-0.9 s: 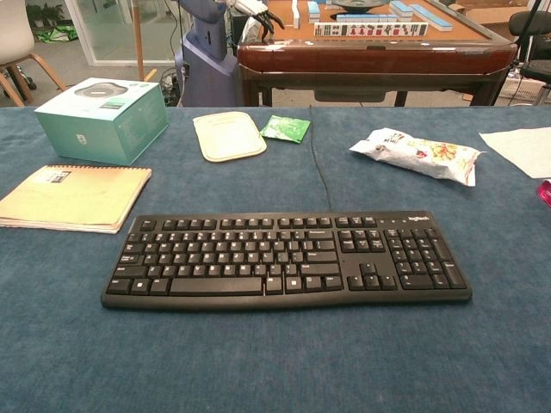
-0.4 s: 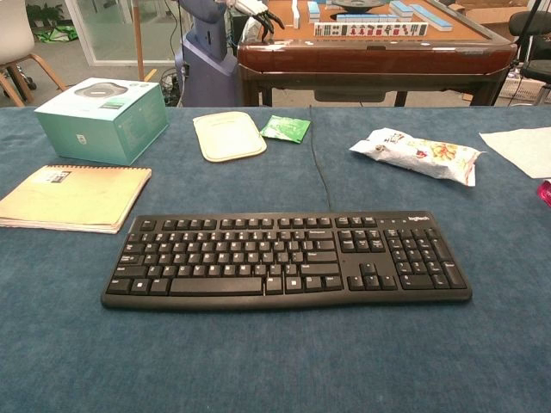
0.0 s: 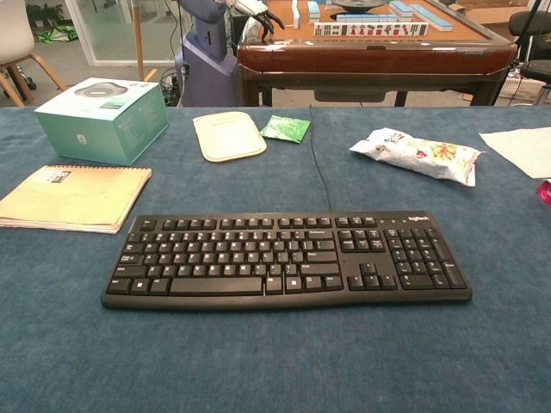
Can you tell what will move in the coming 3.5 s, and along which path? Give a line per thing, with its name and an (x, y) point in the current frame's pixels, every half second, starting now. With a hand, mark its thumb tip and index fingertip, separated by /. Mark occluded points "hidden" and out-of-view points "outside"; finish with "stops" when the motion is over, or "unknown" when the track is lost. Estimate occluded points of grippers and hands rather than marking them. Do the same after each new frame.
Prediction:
left robot hand: outside (8, 182)/(83, 164) (40, 244)/(118, 220) (56, 267)/(128, 245) (66, 279)/(134, 258) (67, 281)/(134, 259) (44, 227)/(110, 197) outside

